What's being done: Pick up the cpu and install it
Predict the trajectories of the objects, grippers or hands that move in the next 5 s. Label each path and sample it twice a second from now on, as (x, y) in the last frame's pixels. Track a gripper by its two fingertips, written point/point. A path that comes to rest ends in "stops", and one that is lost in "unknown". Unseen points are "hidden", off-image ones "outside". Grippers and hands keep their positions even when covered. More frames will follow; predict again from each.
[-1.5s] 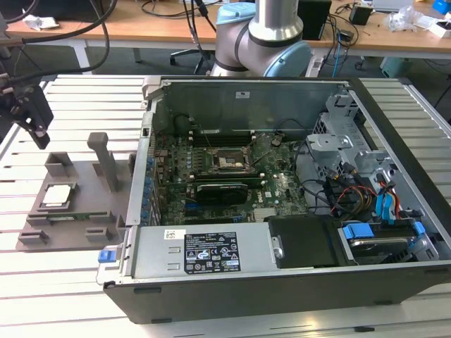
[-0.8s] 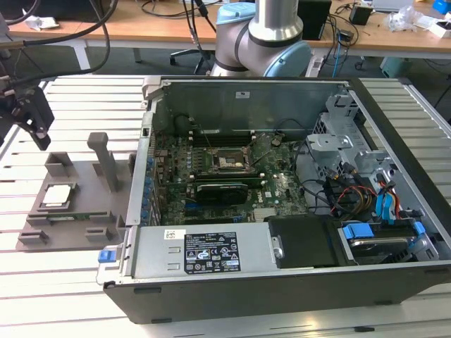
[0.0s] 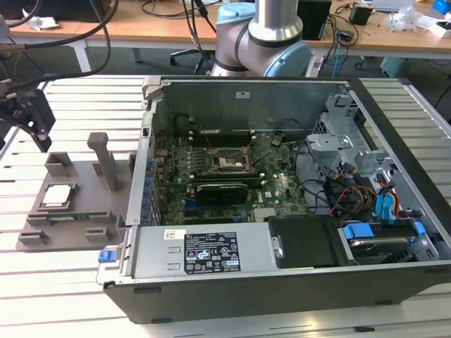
gripper: (48, 152)/(4, 151) (48, 153)/(4, 152) (49, 154)/(5, 153) (49, 154)/(6, 154) (50, 155)/(6, 155) (51, 157)/(7, 156) (51, 158)/(8, 157) (52, 159)/(9, 158) (54, 163)/(12, 163) stops

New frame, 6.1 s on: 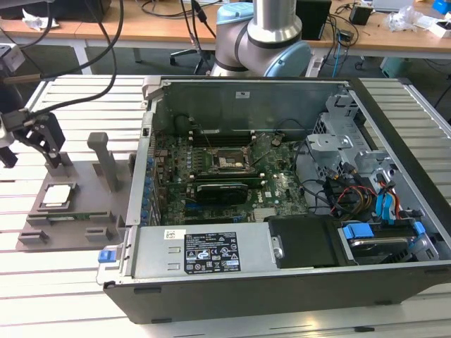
gripper: (57, 168)/(16, 167) (58, 169)/(16, 168) (58, 170)/(17, 169) (59, 171)/(19, 171) (62, 174)/(21, 174) (64, 175)/(23, 177) (65, 176)/(24, 178) (65, 177)/(25, 179) stops

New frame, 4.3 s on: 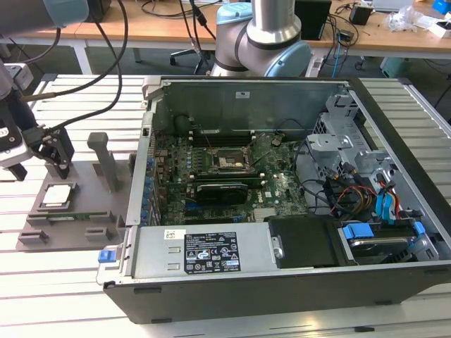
gripper: (66, 178)/(26, 180) (66, 179)/(26, 181) (67, 180)/(27, 182) (67, 181)/(28, 183) (68, 182)/(28, 183) (68, 183)/(29, 185) (69, 183)/(30, 185) (69, 184)/(30, 186) stops

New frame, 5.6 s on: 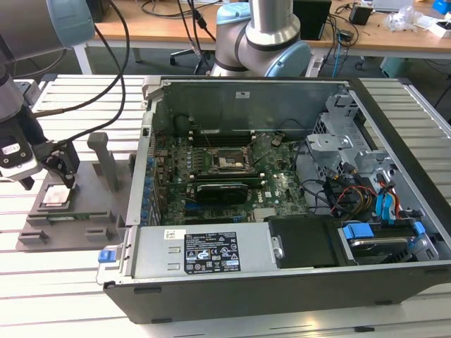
gripper: (71, 187)/(33, 189) (72, 188)/(34, 190) (72, 189)/(34, 191) (73, 190)/(35, 192) (74, 191)/(36, 193) (75, 192)/(37, 194) (76, 193)/(38, 194) (77, 194)/(39, 197) (77, 196)/(40, 198) stops

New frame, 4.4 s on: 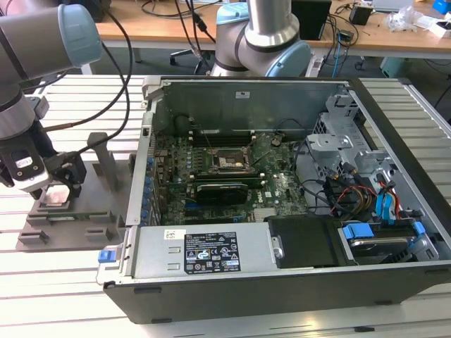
gripper: (77, 196)/(40, 199) (78, 197)/(41, 200) (77, 198)/(41, 200) (77, 198)/(40, 201) (77, 198)/(40, 201) (73, 200)/(46, 201) (73, 200)/(47, 202) (69, 200)/(44, 201) stops

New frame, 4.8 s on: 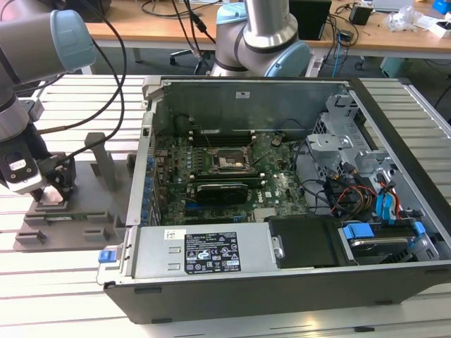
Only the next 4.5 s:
silver square CPU: (53, 194) (53, 194) (52, 194) (51, 192) (49, 190) (48, 188) (46, 186) (45, 183) (43, 181) (41, 178)
gripper: (67, 200)/(42, 201) (67, 200)/(42, 201) (66, 199)/(42, 201) (65, 198)/(41, 200) (64, 196)/(39, 198) (63, 195)/(38, 196) (62, 192)/(37, 194) (60, 189)/(34, 191) (59, 186)/(32, 188) (57, 184)/(31, 186)

